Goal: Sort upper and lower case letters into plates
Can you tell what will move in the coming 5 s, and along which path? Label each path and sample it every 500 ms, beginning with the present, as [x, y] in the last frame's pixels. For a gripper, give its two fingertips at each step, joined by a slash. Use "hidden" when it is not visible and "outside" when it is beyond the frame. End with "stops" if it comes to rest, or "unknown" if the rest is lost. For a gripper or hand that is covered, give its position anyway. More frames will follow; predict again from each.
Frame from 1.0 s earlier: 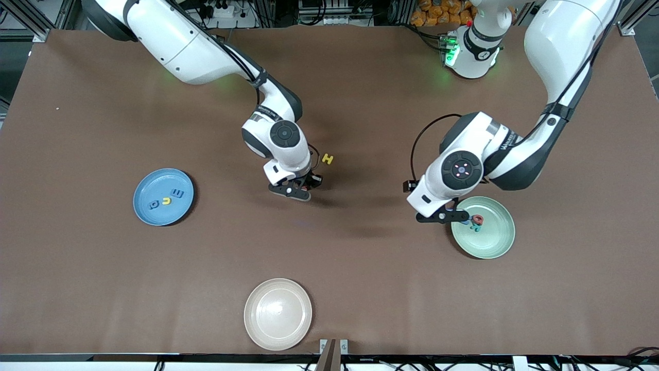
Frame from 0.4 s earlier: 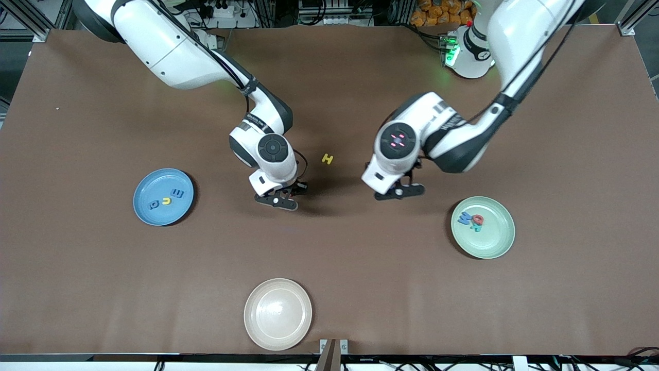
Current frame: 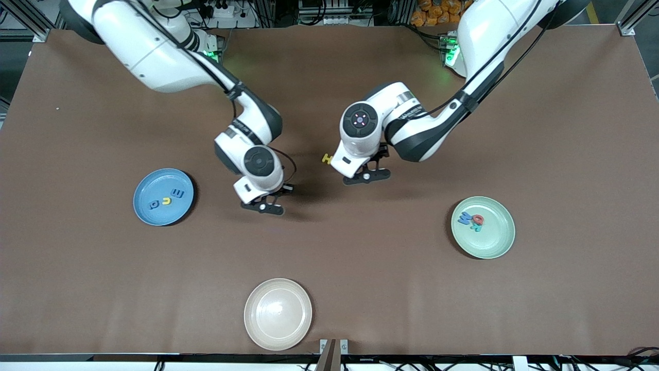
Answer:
robot's left gripper: [348, 163]/[376, 158] [330, 158]/[357, 157] [323, 160]/[349, 162] [316, 154]/[341, 157] [317, 156]/[341, 159] [316, 154]/[337, 157] [317, 154]/[336, 157] [320, 156]/[335, 158] [323, 160]/[332, 161] [350, 190]/[360, 190] [430, 221]/[440, 220]
robot's right gripper: [270, 190]/[278, 192] [231, 195]/[239, 196] [183, 198]/[191, 198] [144, 192]/[152, 192] [124, 189]/[152, 189] [99, 185]/[131, 186] [69, 183]/[104, 186] [35, 179]/[69, 184] [27, 171]/[63, 174] [35, 152]/[70, 153] [38, 135]/[78, 134]

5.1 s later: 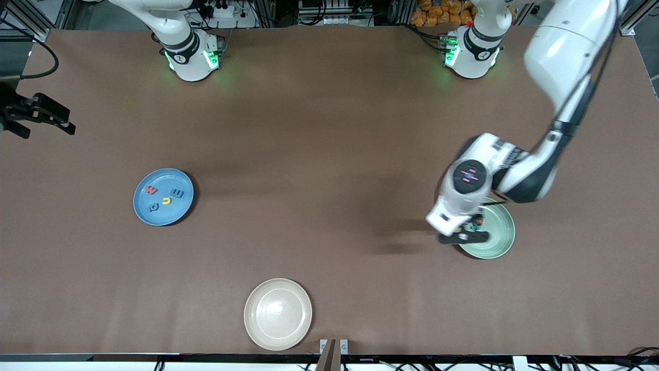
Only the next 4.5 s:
robot's left gripper: [449, 224]/[460, 223] [497, 224]/[509, 224] [497, 227]/[528, 229] [508, 210]/[548, 210] [531, 181]/[574, 181] [574, 145]/[619, 145] [563, 142]/[608, 143] [537, 136]/[582, 141] [535, 132]/[581, 136] [547, 133]/[592, 136]
robot's right gripper: [31, 135]/[73, 132] [25, 140]/[67, 138] [18, 141]/[62, 137] [13, 136]/[56, 133] [5, 135]/[49, 133] [7, 136]/[51, 134] [9, 138]/[54, 135] [15, 140]/[59, 136] [23, 143]/[67, 138] [41, 143]/[85, 139]

